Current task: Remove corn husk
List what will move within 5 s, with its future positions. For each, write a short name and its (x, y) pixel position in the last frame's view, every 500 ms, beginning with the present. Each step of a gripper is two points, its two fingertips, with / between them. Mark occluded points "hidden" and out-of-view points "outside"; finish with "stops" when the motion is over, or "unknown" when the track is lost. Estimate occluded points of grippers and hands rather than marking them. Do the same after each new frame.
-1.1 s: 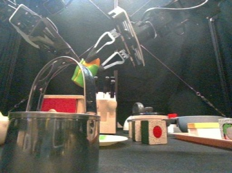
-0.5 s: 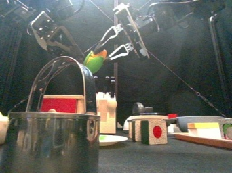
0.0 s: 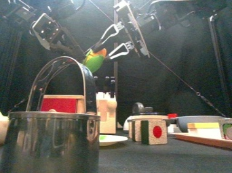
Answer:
toy corn cob: (94, 61) (94, 64) (94, 63) (94, 64) (96, 68) (98, 70) (101, 70) (103, 69) stops
green husk leaf: (85, 62) (83, 66) (83, 66) (83, 66) (85, 69) (87, 70) (90, 69) (93, 67) (93, 67) (93, 69) (93, 71)
robot's left gripper: (78, 55)/(72, 49) (81, 53)/(75, 48) (81, 51)/(74, 45) (81, 51)/(74, 45) (77, 51)/(72, 47) (74, 52)/(69, 48) (72, 54)/(67, 50) (72, 54)/(66, 47) (80, 59)/(76, 50) (82, 62)/(81, 51) (83, 63)/(82, 53)
robot's right gripper: (103, 41)/(111, 52) (103, 44)/(110, 55) (102, 43)/(110, 54) (102, 44)/(110, 55) (104, 47)/(112, 57) (105, 48)/(113, 58) (109, 47)/(117, 57) stops

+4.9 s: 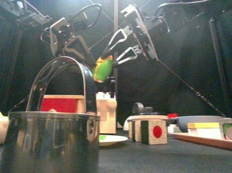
toy corn cob: (103, 69) (104, 70) (105, 72) (105, 73) (105, 73) (106, 72) (106, 72) (106, 72) (107, 73) stops
green husk leaf: (93, 70) (94, 72) (96, 74) (97, 75) (96, 76) (96, 74) (96, 74) (97, 76) (97, 76) (97, 77) (96, 78)
robot's left gripper: (83, 63)/(82, 53) (85, 63)/(83, 54) (86, 64)/(84, 57) (85, 64)/(85, 59) (84, 68)/(84, 64) (83, 64)/(82, 58) (79, 64)/(80, 49) (80, 68)/(84, 52) (84, 72)/(88, 57) stops
robot's right gripper: (110, 47)/(118, 57) (110, 47)/(118, 57) (110, 47)/(118, 57) (110, 47)/(118, 57) (112, 46)/(119, 57) (114, 47)/(121, 58) (114, 48)/(121, 59) (114, 48)/(121, 59) (114, 48)/(121, 59) (115, 49)/(122, 60) (115, 50)/(122, 60)

